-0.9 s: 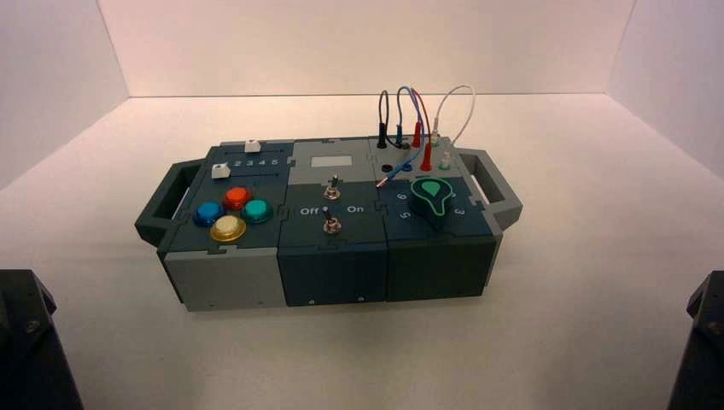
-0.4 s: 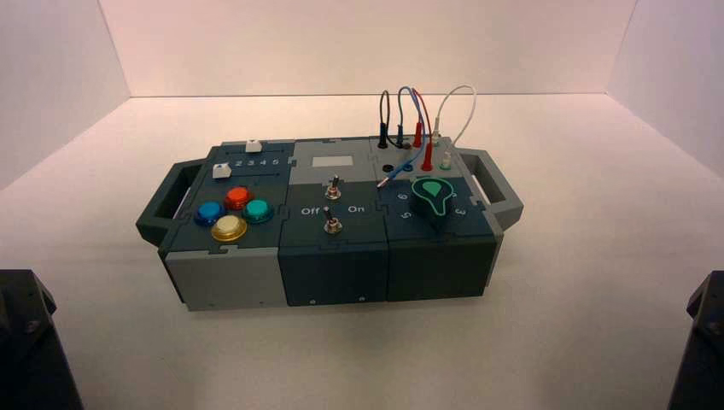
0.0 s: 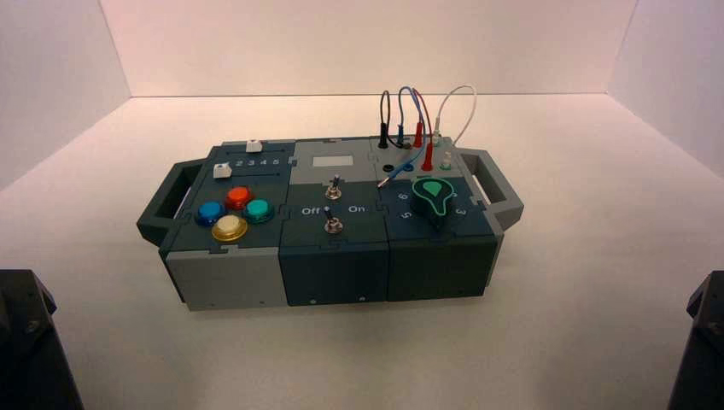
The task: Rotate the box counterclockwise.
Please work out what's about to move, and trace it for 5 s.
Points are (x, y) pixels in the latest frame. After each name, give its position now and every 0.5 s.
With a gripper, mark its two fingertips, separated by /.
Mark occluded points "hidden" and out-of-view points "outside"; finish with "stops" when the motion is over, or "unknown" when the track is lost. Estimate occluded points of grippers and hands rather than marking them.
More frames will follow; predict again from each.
robot's left gripper: outside outside outside (219, 39)/(219, 39) (249, 83)/(250, 83) (260, 112)/(261, 112) (257, 142)/(257, 142) (265, 148)/(265, 148) (269, 149)/(270, 149) (268, 160)/(268, 160) (263, 168)/(263, 168)
robot's right gripper: outside outside (482, 40)/(484, 40) (446, 167)/(447, 167) (472, 247)/(473, 247) (475, 279)/(475, 278) (453, 300)/(454, 300) (434, 293)/(435, 293) (462, 272)/(462, 272) (475, 240)/(476, 240) (473, 227)/(474, 227)

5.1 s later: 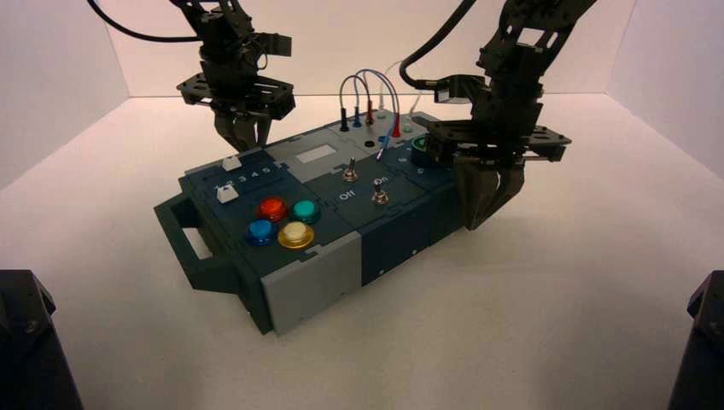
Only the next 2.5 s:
control box with buttons and wires: (331, 206) (336, 207) (357, 203) (377, 200) stops
robot's left gripper: (265, 168)/(265, 168) (270, 183)/(271, 183) (275, 190)/(275, 190) (279, 196)/(280, 196) (273, 107)/(274, 107) (211, 23)/(212, 23)
robot's right gripper: (472, 225)/(472, 225) (470, 195)/(470, 195) (457, 167)/(457, 167) (447, 149)/(447, 149) (470, 112)/(471, 112) (524, 70)/(525, 70)

